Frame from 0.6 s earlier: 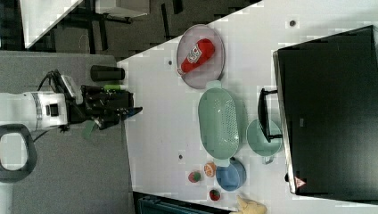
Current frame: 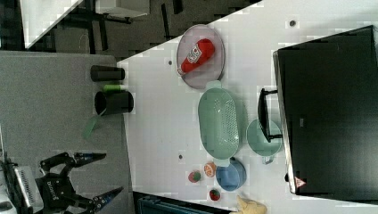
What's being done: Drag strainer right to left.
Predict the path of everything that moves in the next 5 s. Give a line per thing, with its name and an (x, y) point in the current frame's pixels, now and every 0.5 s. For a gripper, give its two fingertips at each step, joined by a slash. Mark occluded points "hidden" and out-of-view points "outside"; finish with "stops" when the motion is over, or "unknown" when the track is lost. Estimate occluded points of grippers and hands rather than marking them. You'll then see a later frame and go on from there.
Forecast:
green oval strainer: (220, 124) (220, 124) (220, 124) (220, 124) (217, 125) (211, 127) (205, 129) (194, 133) (182, 131) (171, 129) (165, 131)
black robot gripper: (106, 155)/(123, 188) (164, 136)/(174, 165) (201, 120)/(207, 146) (209, 111)/(215, 134) (211, 111)/(216, 134) (207, 117)/(211, 138) (202, 122)/(205, 142) (193, 125)/(194, 146) (181, 124)/(182, 143) (169, 122)/(170, 141) (165, 126)/(166, 145)

